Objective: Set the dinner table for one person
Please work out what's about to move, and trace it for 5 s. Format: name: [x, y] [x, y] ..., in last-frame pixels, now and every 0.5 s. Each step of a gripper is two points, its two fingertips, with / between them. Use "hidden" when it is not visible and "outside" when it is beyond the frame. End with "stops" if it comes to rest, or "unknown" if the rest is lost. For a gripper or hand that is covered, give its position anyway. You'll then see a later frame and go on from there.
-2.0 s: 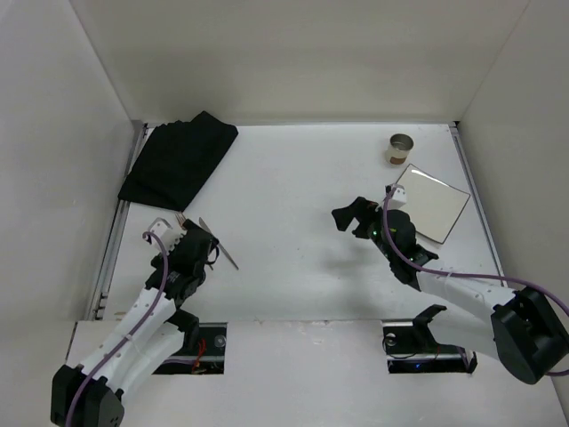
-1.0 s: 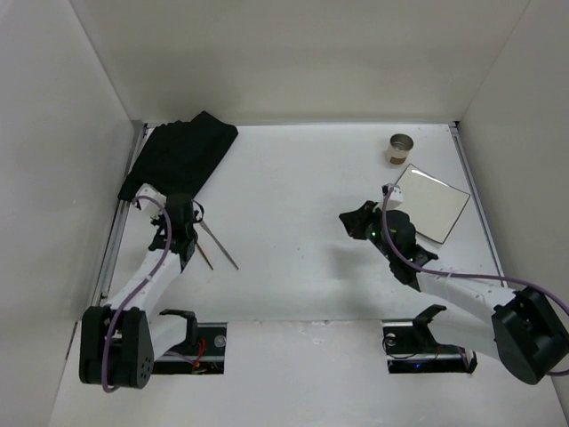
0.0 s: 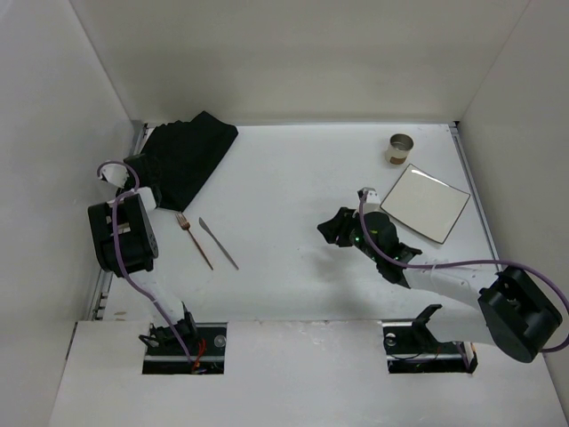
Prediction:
black cloth placemat: [179, 161] [179, 161] [198, 153] [235, 154] [271, 166] [274, 173] [274, 173] [278, 174] [291, 179] [293, 186] [293, 186]
copper fork: [195, 240] [195, 240] [195, 240] [201, 248] [205, 254] stops
robot's left gripper: [146, 193]/[153, 176] [152, 185]/[153, 182] [202, 146]/[204, 144] [295, 155]/[297, 154] [332, 193]/[338, 192] [290, 208]/[310, 206] [232, 234]/[243, 216] [226, 228]/[230, 219] [232, 223]/[233, 220] [225, 228]/[229, 220] [239, 220]/[242, 217]
robot's right gripper: [318, 225]/[328, 225] [318, 225]/[328, 225] [318, 224]/[328, 224] [341, 211]/[351, 212] [355, 205]/[373, 213] [347, 210]/[366, 221] [348, 195]/[359, 209] [350, 193]/[350, 194] [362, 218]/[362, 218] [363, 220]/[367, 231] [362, 214]/[364, 218]

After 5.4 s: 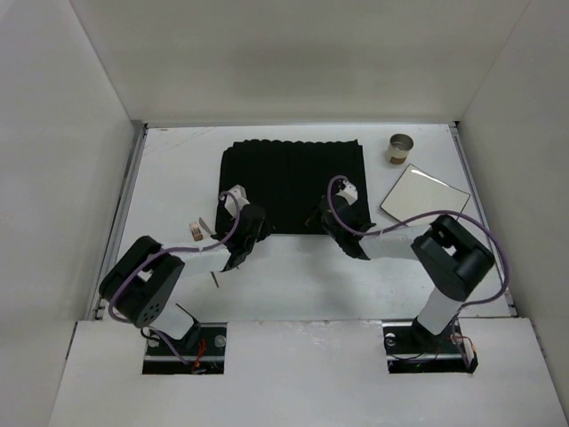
square white plate: [425, 203] [425, 203] [425, 203] [425, 203] [425, 203] [425, 203] [425, 203] [423, 198] [423, 196] [417, 204] [392, 188]
robot's left gripper: [268, 222]/[271, 220] [253, 225]/[255, 223] [231, 234]/[233, 231] [237, 227]/[244, 222] [267, 230]/[282, 228] [277, 232]/[293, 232] [273, 230]/[289, 230] [270, 228]/[286, 228] [268, 228]/[284, 227] [264, 228]/[280, 226] [259, 225]/[275, 222]
robot's right gripper: [304, 214]/[304, 214] [311, 226]/[311, 226] [331, 228]/[331, 228] [336, 216]/[340, 218] [432, 213]/[440, 230] [437, 237]/[443, 257] [439, 230]/[441, 246] [438, 227]/[438, 234] [442, 221]/[442, 222] [447, 223]/[447, 223] [434, 206]/[434, 206]

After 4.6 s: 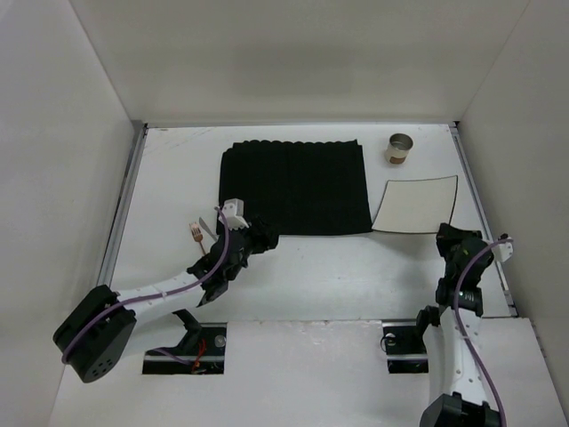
square white plate: [416, 206] [385, 183] [328, 179] [306, 164] [299, 173] stops
robot's left gripper: [263, 227]/[278, 225] [256, 224]/[272, 221] [243, 219]/[258, 215] [241, 219]/[256, 214] [241, 221]/[256, 216] [242, 221]/[257, 217] [243, 222]/[258, 217] [244, 222]/[259, 218] [245, 223]/[260, 218] [253, 226]/[260, 225] [253, 228]/[261, 227]
robot's right gripper: [444, 223]/[444, 223] [418, 202]/[419, 202] [360, 184]/[360, 184] [337, 180]/[337, 180] [327, 191]/[327, 192] [326, 190]/[326, 191] [327, 184]/[327, 190] [333, 182]/[332, 196] [344, 181]/[345, 186] [403, 120]/[409, 125] [418, 144]/[426, 149]

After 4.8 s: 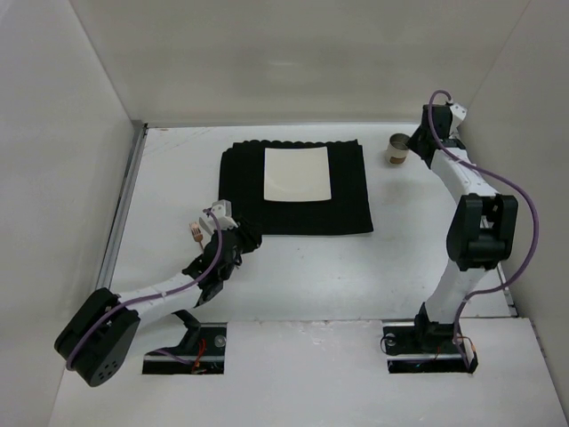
metal cup: [399, 149] [399, 149] [397, 150] [394, 134] [345, 130] [344, 142] [343, 149] stops
robot's left gripper: [252, 227]/[260, 225] [253, 230]/[262, 228] [254, 229]/[263, 227] [255, 229]/[263, 227] [254, 228]/[263, 226] [254, 228]/[262, 226] [252, 228]/[261, 226] [234, 223]/[240, 220] [216, 243]/[222, 240] [217, 251]/[224, 247] [219, 251]/[222, 250]
robot's right gripper: [416, 143]/[424, 149] [413, 143]/[421, 147] [413, 150]/[414, 150] [406, 127]/[406, 127] [359, 124]/[359, 124] [355, 140]/[355, 140] [354, 144]/[360, 148] [369, 151]/[377, 156] [344, 199]/[347, 200] [337, 210]/[342, 211] [334, 209]/[341, 210]

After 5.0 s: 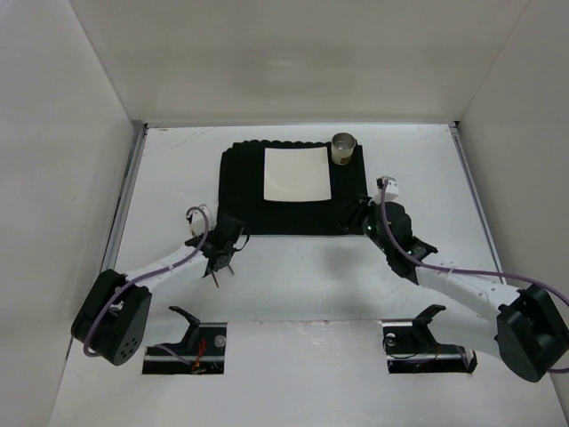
silver knife: [219, 246] [244, 225] [331, 188] [342, 193] [348, 196] stops
copper fork: [205, 254] [205, 254] [205, 254] [205, 254] [205, 254] [205, 254] [205, 254] [205, 254] [207, 250] [238, 205] [246, 193]
robot's left gripper: [219, 251]/[222, 250] [239, 227]/[242, 226] [336, 189]/[339, 188] [351, 193]/[353, 193] [348, 203]/[351, 202] [338, 203]/[351, 201] [230, 224]/[242, 220] [199, 264]/[208, 259] [207, 260]/[209, 258] [240, 200]/[243, 199] [246, 204]/[249, 204]
robot's right gripper: [334, 209]/[341, 210] [346, 203]/[361, 207] [373, 198]/[394, 211] [377, 196]/[397, 211] [376, 197]/[396, 211] [376, 196]/[396, 211] [374, 200]/[385, 208] [368, 206]/[371, 207] [364, 208]/[367, 209] [360, 209]/[366, 212] [356, 208]/[369, 214]

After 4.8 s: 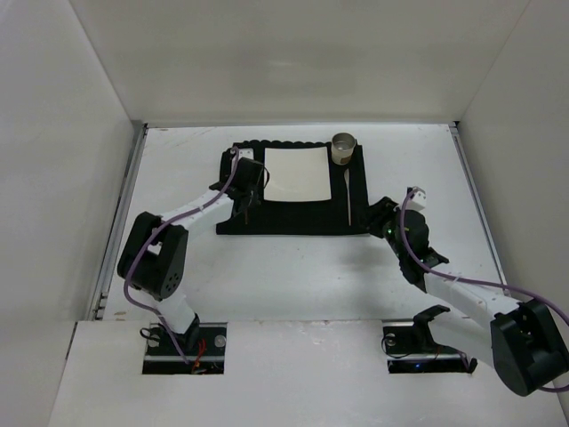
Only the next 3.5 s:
robot's left gripper: [246, 200]/[249, 199] [245, 203]/[247, 203] [244, 203]/[246, 203] [243, 203]/[246, 203] [225, 199]/[256, 198] [182, 234]/[209, 214] [168, 265]/[186, 238] [174, 264]/[194, 237]
robot's right gripper: [357, 208]/[368, 213] [354, 208]/[369, 214] [352, 208]/[368, 215] [351, 208]/[367, 215] [352, 208]/[366, 214] [380, 202]/[383, 204] [379, 201]/[393, 212] [376, 203]/[390, 214]

